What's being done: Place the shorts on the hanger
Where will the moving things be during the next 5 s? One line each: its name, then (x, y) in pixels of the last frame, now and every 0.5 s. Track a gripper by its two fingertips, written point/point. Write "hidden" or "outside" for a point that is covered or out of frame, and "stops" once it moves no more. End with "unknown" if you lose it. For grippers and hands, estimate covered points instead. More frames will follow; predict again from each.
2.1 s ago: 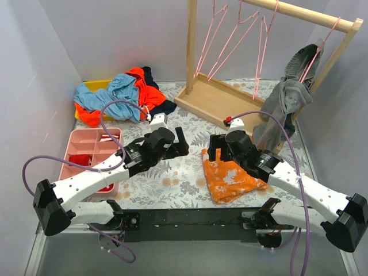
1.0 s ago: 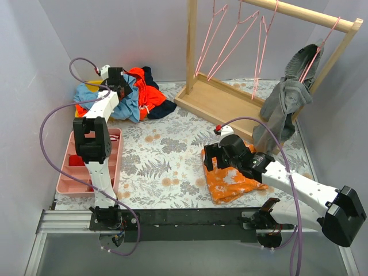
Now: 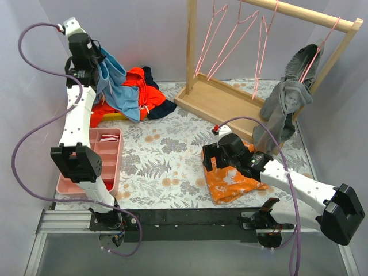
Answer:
light blue shorts: (116, 87) (126, 80) (156, 110) (181, 160) (181, 160) (182, 160) (183, 161) (180, 160) (180, 159) (176, 141) (178, 136)
robot's left gripper: (95, 51)/(96, 50) (95, 19)/(97, 19) (158, 79)/(160, 79) (181, 150)/(183, 150) (181, 150)/(183, 150) (176, 159)/(186, 158) (164, 179)/(175, 177) (159, 195)/(169, 193) (162, 187)/(168, 185) (161, 142)/(162, 142) (134, 80)/(136, 80)
robot's right gripper: (204, 162)/(221, 156) (196, 152)/(213, 144) (194, 143)/(211, 136) (193, 162)/(210, 156) (190, 177)/(207, 171) (212, 169)/(212, 169) (216, 157)/(216, 157) (216, 157)/(216, 157) (215, 156)/(215, 156) (207, 137)/(207, 137) (222, 79)/(222, 79)

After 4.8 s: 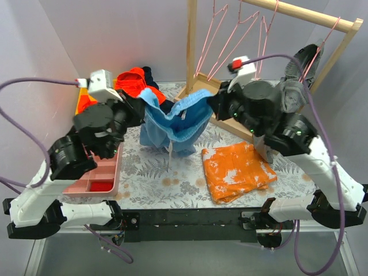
light blue shorts: (174, 122) (185, 163) (186, 166) stops
pink wire hanger: (263, 51) (263, 51) (263, 51) (263, 51) (263, 51) (262, 51) (264, 50) (279, 48) (278, 66) (261, 83) (209, 110)
robot's left gripper: (144, 99)/(146, 99) (144, 96)/(146, 96) (157, 152)/(158, 152) (153, 146)/(169, 143) (153, 141)/(169, 139) (153, 143)/(170, 142) (154, 143)/(170, 142) (155, 142)/(171, 142) (155, 142)/(173, 141) (156, 145)/(174, 142) (147, 150)/(165, 142)
robot's right gripper: (209, 98)/(209, 98) (211, 102)/(211, 102) (208, 154)/(217, 151) (198, 121)/(215, 116) (240, 65)/(260, 65) (258, 63)/(275, 64) (259, 69)/(260, 69) (268, 65)/(268, 65) (278, 73)/(278, 73) (268, 105)/(268, 105) (233, 120)/(233, 120)

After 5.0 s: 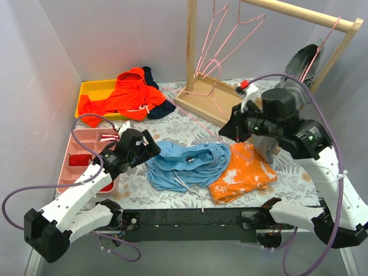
pink wire hanger: (209, 110) (206, 135) (205, 153) (198, 162) (193, 160) (189, 159) (186, 159) (184, 156) (183, 156) (182, 157) (180, 157)
robot's left gripper: (143, 158)/(159, 149) (147, 165)/(158, 157) (152, 159)/(155, 157) (153, 154)/(154, 154) (156, 148)/(157, 148) (159, 146)/(161, 145) (165, 140)/(176, 143) (179, 140)/(190, 145) (171, 132)/(183, 136) (181, 136)/(182, 136) (174, 134)/(175, 134)
robot's right gripper: (220, 131)/(220, 131) (217, 152)/(217, 152) (218, 173)/(218, 173) (212, 171)/(212, 171) (205, 175)/(205, 175) (195, 172)/(195, 172) (190, 169)/(190, 169) (190, 167)/(190, 167) (190, 168)/(190, 168) (191, 167)/(191, 167) (202, 147)/(217, 143)

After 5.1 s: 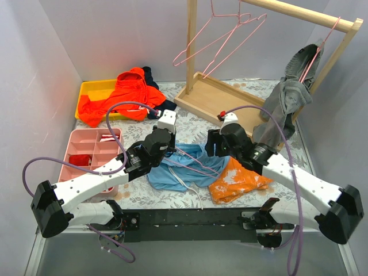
light blue shorts: (184, 166) (183, 164) (183, 164) (183, 161) (182, 159) (182, 157) (181, 154) (183, 153) (184, 151) (183, 147) (184, 157)
pink wire hanger: (180, 156) (179, 154) (178, 153) (171, 142) (171, 136) (171, 132) (172, 127) (176, 125) (176, 122) (171, 116) (179, 133)
robot's left gripper: (173, 133)/(174, 134) (171, 130)/(172, 130) (171, 129)/(173, 130) (159, 117)/(160, 117) (153, 108)/(155, 108) (149, 112)/(150, 112) (149, 113)/(150, 113) (162, 107)/(164, 107) (166, 89)/(168, 89) (176, 90)/(178, 91) (184, 111)/(185, 112)
robot's right gripper: (205, 147)/(219, 145) (200, 154)/(212, 151) (198, 155)/(210, 152) (209, 146)/(209, 146) (214, 144)/(214, 144) (217, 134)/(217, 134) (217, 126)/(217, 126) (203, 119)/(203, 119) (203, 114)/(215, 111) (227, 122)/(242, 110) (205, 158)/(216, 145)

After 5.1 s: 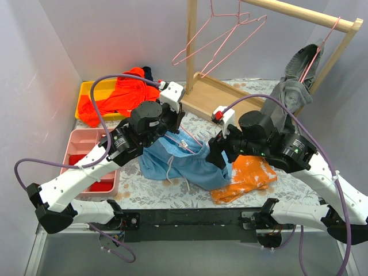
light blue shorts: (184, 159) (184, 159) (184, 157) (194, 149) (212, 133) (232, 113) (247, 102) (257, 101) (258, 103) (259, 101) (259, 101)
pink wire hanger: (180, 135) (182, 136) (189, 133) (213, 122) (241, 102) (262, 74) (281, 57) (293, 53) (287, 53) (287, 50) (287, 49)
robot's left gripper: (184, 111)/(185, 112) (186, 112)/(187, 113) (180, 106)/(200, 117) (163, 98)/(186, 109) (156, 100)/(178, 111) (160, 104)/(181, 116) (164, 106)/(185, 118) (164, 105)/(185, 118) (164, 107)/(185, 119) (165, 109)/(187, 119) (155, 135)/(177, 133)
robot's right gripper: (205, 158)/(216, 145) (205, 162)/(212, 154) (210, 157)/(211, 157) (224, 156)/(225, 156) (250, 134)/(252, 134) (254, 103)/(255, 103) (267, 82)/(268, 82) (272, 85)/(273, 85) (258, 83)/(274, 89) (251, 85)/(272, 89) (190, 136)/(208, 129)

